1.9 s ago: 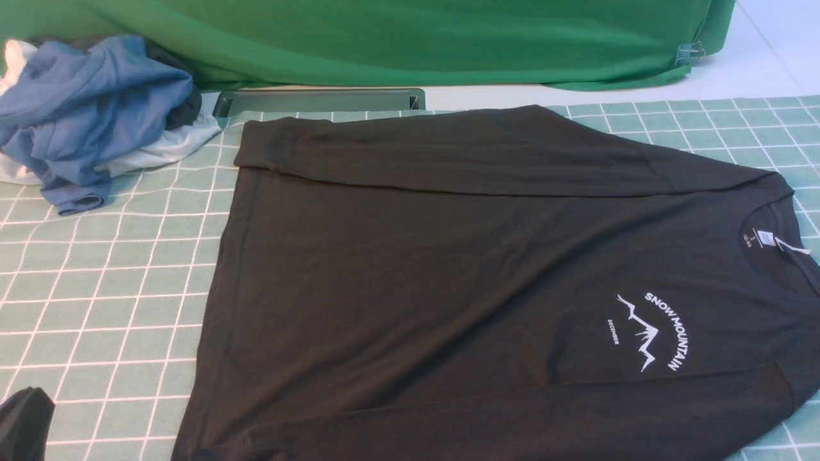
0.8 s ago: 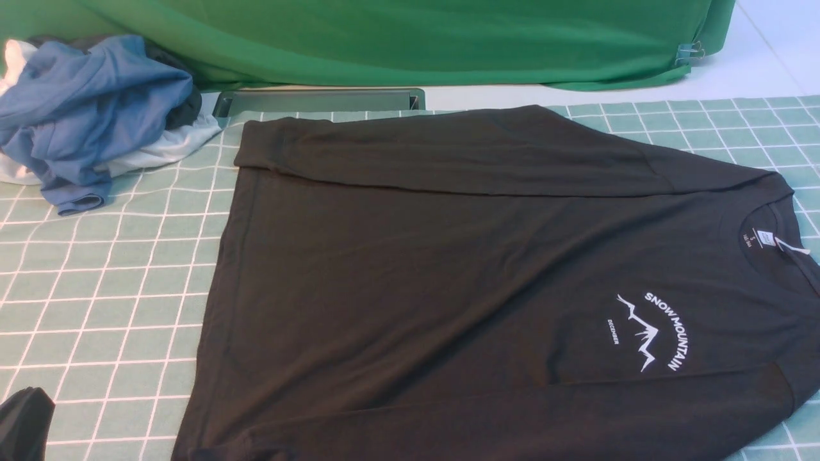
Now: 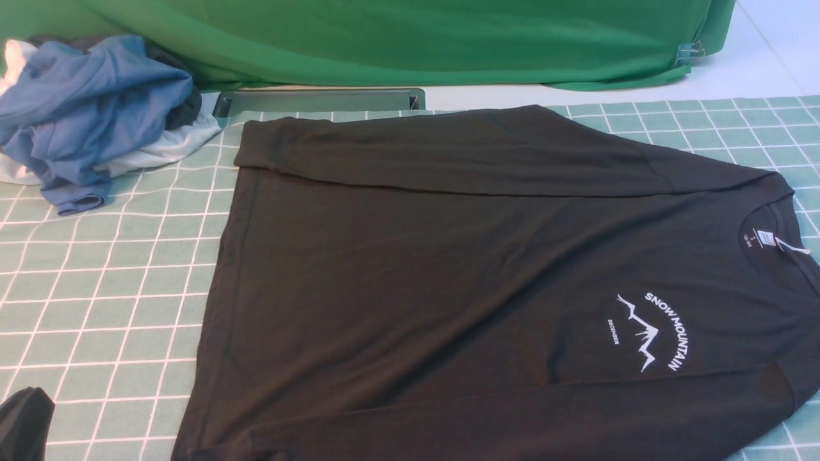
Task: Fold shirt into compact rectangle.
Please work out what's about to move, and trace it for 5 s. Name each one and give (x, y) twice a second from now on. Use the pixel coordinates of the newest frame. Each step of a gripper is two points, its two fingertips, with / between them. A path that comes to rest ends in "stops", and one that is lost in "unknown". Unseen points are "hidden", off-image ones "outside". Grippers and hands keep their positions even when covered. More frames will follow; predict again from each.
black long-sleeve shirt: (489, 300) (489, 300) (489, 300) (489, 300) (489, 300) (489, 300) (489, 300) (489, 299) (477, 289) stops
robot's left gripper: (28, 404)/(32, 403) (75, 375)/(72, 371) outside (143, 405)/(147, 403) outside (187, 453)/(228, 442) (198, 455)/(227, 448) (207, 428)/(209, 427) (186, 254)/(189, 254) (230, 228)/(233, 227) (201, 173)/(244, 151)

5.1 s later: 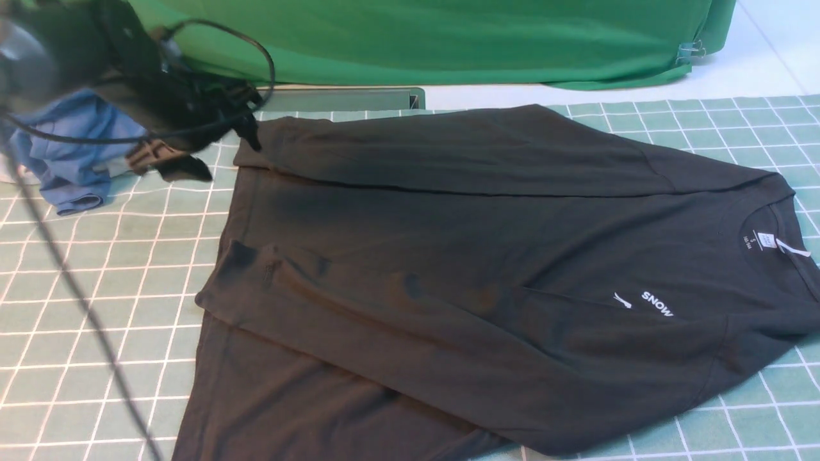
robot's left gripper: (215, 173)/(257, 148) (236, 157)/(273, 135) (222, 161)/(261, 145) (257, 153)/(263, 149) (236, 136)/(240, 133) (226, 138)/(244, 125) (238, 148)/(240, 146) (232, 126)/(233, 125) (245, 183)/(249, 181) (262, 178)/(291, 163) (255, 172)/(281, 155)

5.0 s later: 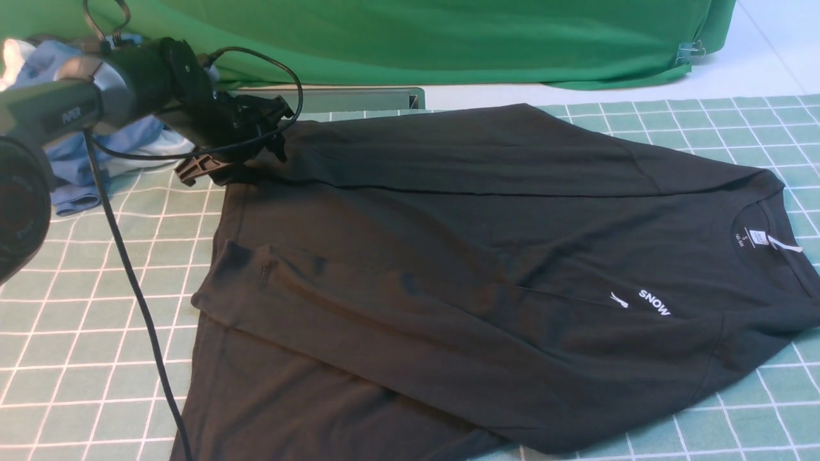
robot's left gripper: (254, 174)/(281, 156) (259, 168)/(277, 156) (261, 128)/(263, 127) (227, 133)/(230, 131) (216, 297)/(219, 295) (186, 328)/(231, 303) outside/(212, 432) outside outside outside outside
robot's right gripper: outside outside outside outside outside outside outside outside outside outside (787, 288)/(814, 281)

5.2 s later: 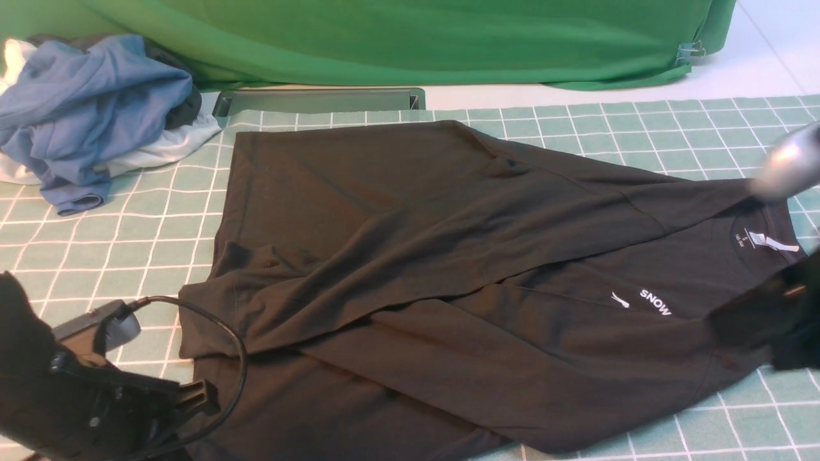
black long-sleeve shirt: (475, 293) (475, 293) (475, 293) (475, 293) (475, 293) (475, 292) (480, 307) (484, 319) (484, 316) (484, 284) (482, 257)
robot's left gripper: outside outside outside outside (173, 459)/(175, 458) (168, 406)/(171, 406) (144, 447)/(146, 446) outside (160, 412)/(162, 411) (211, 263)/(213, 262) (206, 169)/(207, 168)
robot's right gripper: (719, 326)/(742, 314) outside/(615, 422) outside/(616, 418) (566, 443)/(589, 388) outside/(583, 428) (582, 433)/(585, 428) outside/(601, 460) outside (623, 368)/(627, 364) (605, 244)/(609, 241) (578, 149)/(582, 146)

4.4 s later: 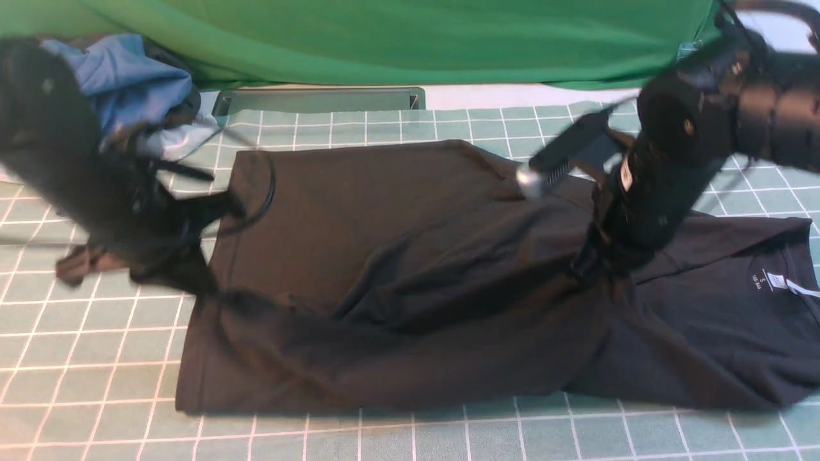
black long-sleeve shirt: (484, 289) (482, 262) (480, 239) (480, 234) (480, 234) (480, 234) (479, 231) (477, 228) (477, 227) (477, 227) (468, 204)
robot's left gripper: (205, 285)/(206, 285) (202, 180)/(204, 179) (218, 155)/(219, 154) (223, 164)/(224, 164) (226, 199)/(260, 191) (250, 201)/(254, 200) (239, 155)/(241, 154) (235, 135)/(238, 134) (232, 136)/(234, 135) (228, 137)/(231, 136) (210, 112)/(213, 111)
robot's right gripper: (609, 263)/(613, 260) (588, 159)/(592, 157) (544, 145)/(547, 143) (550, 127)/(554, 126) (549, 131)/(554, 129) (551, 137)/(558, 134) (555, 141)/(557, 140) (545, 119)/(548, 118) (541, 143)/(566, 140) (539, 153)/(544, 152) (534, 98)/(537, 98)

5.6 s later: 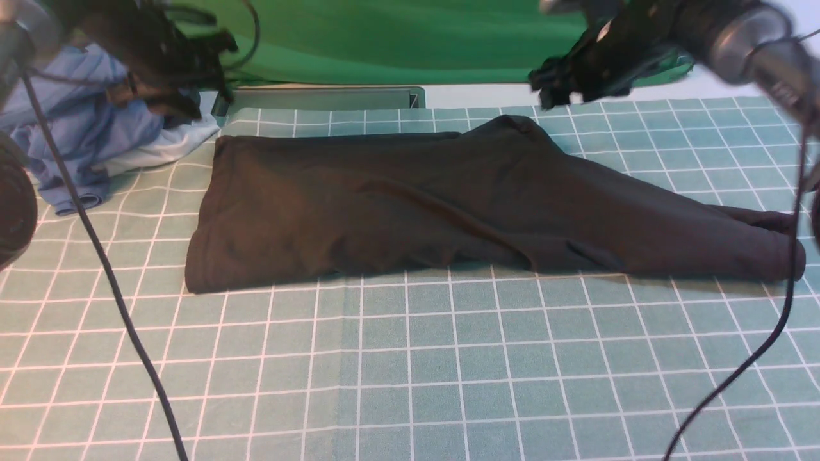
black long-sleeve shirt: (466, 209) (466, 209) (466, 209) (466, 209) (467, 209) (468, 209) (468, 209) (478, 207) stops
robot's left gripper: (201, 109)/(229, 96) (234, 104)/(247, 96) (236, 240)/(237, 239) (234, 245)/(236, 244) (227, 250)/(228, 249) (225, 251)/(226, 250) (225, 249)/(227, 248) (225, 249)/(227, 248) (226, 243)/(227, 243) stops
robot's right gripper: (544, 97)/(581, 95) (617, 49)/(620, 48) (795, 198)/(808, 198) (776, 256)/(815, 259) (809, 242)/(812, 242) outside (763, 236)/(816, 243) (779, 211)/(784, 211) (804, 208)/outside (774, 236)/outside (762, 251)/(771, 252)

